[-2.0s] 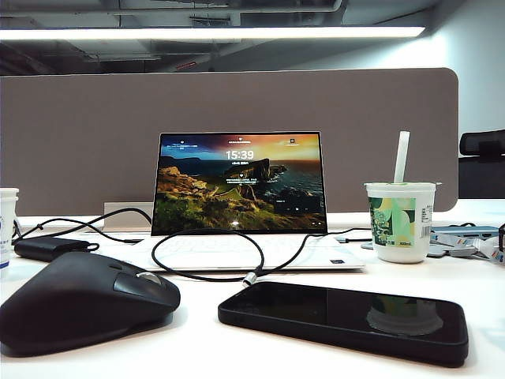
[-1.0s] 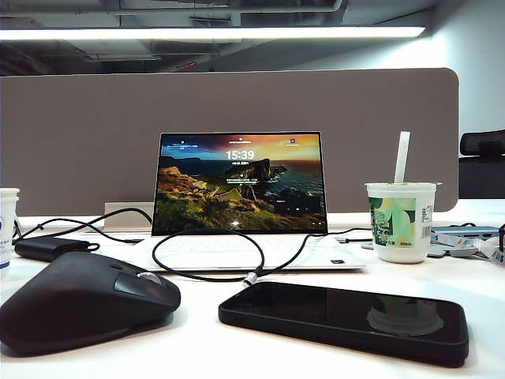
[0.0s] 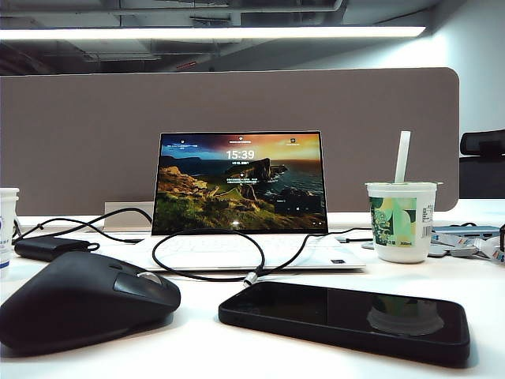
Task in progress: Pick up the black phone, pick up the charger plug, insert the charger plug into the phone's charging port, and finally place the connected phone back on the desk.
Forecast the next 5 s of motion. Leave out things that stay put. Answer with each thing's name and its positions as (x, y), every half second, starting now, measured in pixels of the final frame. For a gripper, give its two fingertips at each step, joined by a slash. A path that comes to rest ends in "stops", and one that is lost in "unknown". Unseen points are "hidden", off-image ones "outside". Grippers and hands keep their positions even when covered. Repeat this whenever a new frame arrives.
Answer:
robot's left gripper: outside outside outside (229, 55)/(231, 50) (269, 161)/(273, 157) (264, 199)/(313, 138) (284, 205)/(368, 99) (316, 231)/(381, 130) (315, 273)/(375, 179) (318, 315)/(377, 221) (309, 347)/(366, 254)
robot's right gripper: outside (421, 18)/(423, 19) (430, 66)/(432, 67) (408, 108)/(410, 108) (396, 183)/(398, 183) (385, 197)/(386, 197) (380, 199)/(381, 199) (376, 201)/(377, 201) (377, 220)/(377, 220) (382, 225)/(383, 225) (387, 256)/(387, 256)

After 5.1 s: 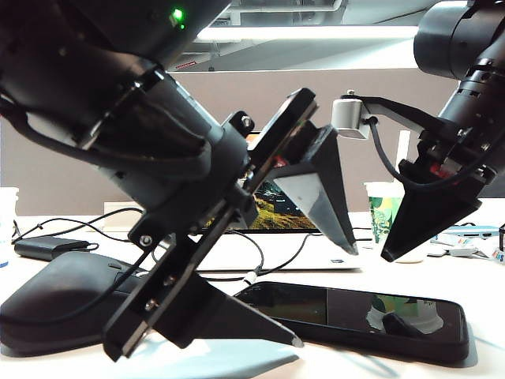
black phone: (343, 321) (343, 321) (343, 321) (339, 315) (333, 306) (330, 309) (325, 311) (328, 309) (338, 296) (314, 229) (242, 118)
robot's left gripper: (305, 348)/(360, 256) (300, 343)/(352, 255) (322, 349)/(367, 260) (328, 341)/(372, 252) (328, 321)/(371, 241) (321, 332)/(368, 253) (320, 337)/(369, 257) (337, 316)/(360, 275) (343, 305)/(349, 295) (358, 256)/(365, 248) (249, 121)/(256, 116)
robot's right gripper: (384, 258)/(385, 257) (381, 278)/(382, 277) (382, 283)/(382, 282) (384, 313)/(385, 313) (364, 300)/(365, 300) (355, 291)/(357, 291) (332, 299)/(333, 299) (330, 299)/(331, 299) (331, 297)/(332, 298) (344, 215)/(345, 215) (348, 76)/(350, 77)

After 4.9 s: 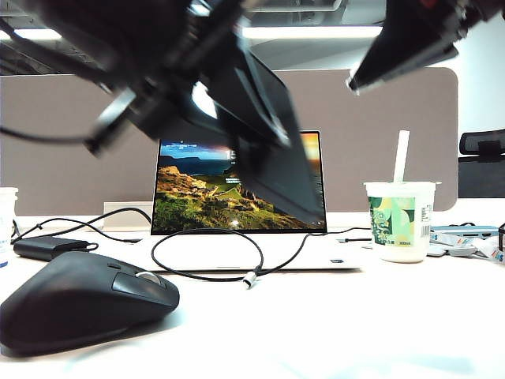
black phone: (267, 134) (137, 45) (86, 7) (82, 4) (80, 1) (80, 1) (80, 1) (80, 1) (80, 1) (93, 1) (93, 3)
silver charger plug on black cable: (249, 280) (249, 280) (249, 280) (249, 280) (251, 280) (261, 280) (259, 280) (259, 281) (256, 275) (270, 126) (319, 246)
robot's left gripper: (276, 144)/(284, 138) outside outside outside outside outside outside outside outside outside outside
robot's right gripper: (351, 86)/(353, 87) (325, 96)/(328, 98) (273, 169)/(276, 171) (221, 220)/(267, 247) (243, 257)/(280, 273) (234, 263)/(271, 275) (249, 272)/(267, 278) (253, 279)/(270, 283) (252, 280)/(258, 282) (258, 133)/(263, 136) (295, 8)/(298, 11)

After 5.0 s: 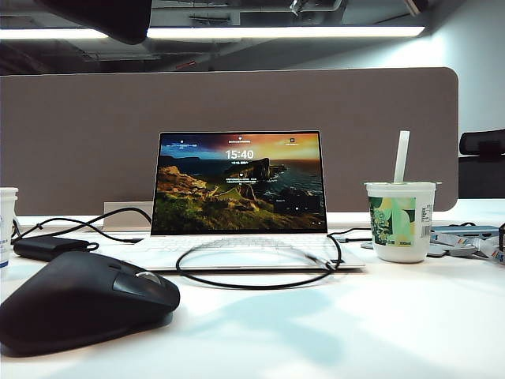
silver charger plug on black cable: (324, 264) (325, 265) (325, 265) (325, 265) (325, 265) (325, 265) (325, 265) (327, 265) (325, 268) (308, 245) (290, 117)
robot's right gripper: (295, 9)/(298, 12) (319, 116)/(328, 121) (313, 226)/(346, 229) (308, 237)/(340, 236) (303, 255)/(334, 251) (301, 261)/(330, 257) (302, 274)/(330, 270) (309, 274)/(327, 272) (316, 272)/(322, 271) (302, 255)/(307, 255) (280, 129)/(285, 132)

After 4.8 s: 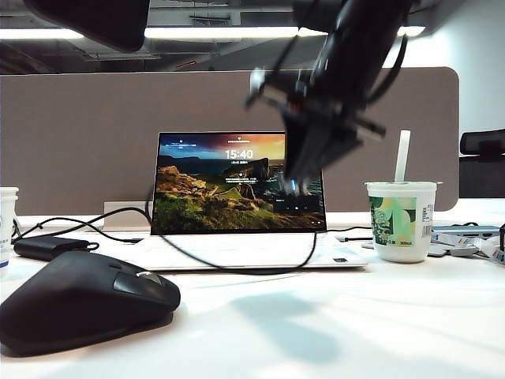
black phone: (87, 6) (104, 2) hidden hidden hidden hidden hidden hidden hidden hidden hidden
silver charger plug on black cable: (294, 186) (283, 9) hidden hidden hidden hidden hidden hidden hidden hidden hidden
robot's right gripper: (286, 188)/(291, 190) (276, 7)/(280, 13) outside outside outside stops

